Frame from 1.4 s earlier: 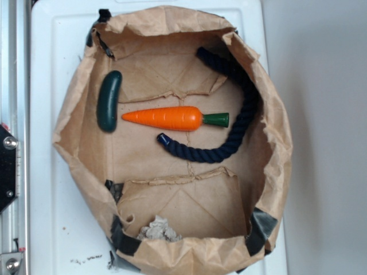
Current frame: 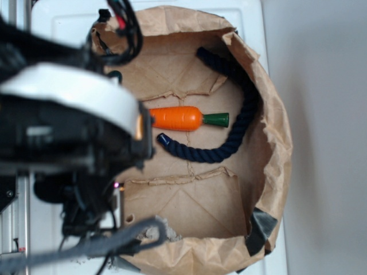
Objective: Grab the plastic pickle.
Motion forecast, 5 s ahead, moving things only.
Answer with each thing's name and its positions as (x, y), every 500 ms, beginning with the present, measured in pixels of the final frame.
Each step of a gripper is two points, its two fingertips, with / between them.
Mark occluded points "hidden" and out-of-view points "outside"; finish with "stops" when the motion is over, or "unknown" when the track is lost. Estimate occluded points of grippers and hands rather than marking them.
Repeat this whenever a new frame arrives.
black robot gripper: (54, 129)/(138, 129) (89, 116)/(157, 117) (115, 110)/(174, 112) (130, 112)/(186, 116) (146, 114)/(199, 120) (115, 109)/(164, 117) (97, 104)/(141, 112) (106, 101)/(152, 108) (97, 92)/(146, 95) (95, 92)/(141, 101) (103, 96)/(148, 112)

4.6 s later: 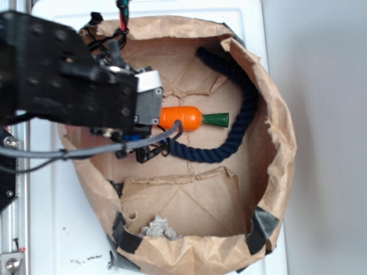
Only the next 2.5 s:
dark green plastic pickle: hidden hidden hidden hidden (105, 119) (114, 120)
orange plastic carrot: (175, 118) (175, 118) (179, 115) (185, 109) stops
black robot gripper: (95, 92)/(140, 102) (103, 96)/(148, 112) (104, 96)/(148, 111) (102, 99)/(138, 109) (100, 107)/(123, 112) (112, 112)/(135, 119)

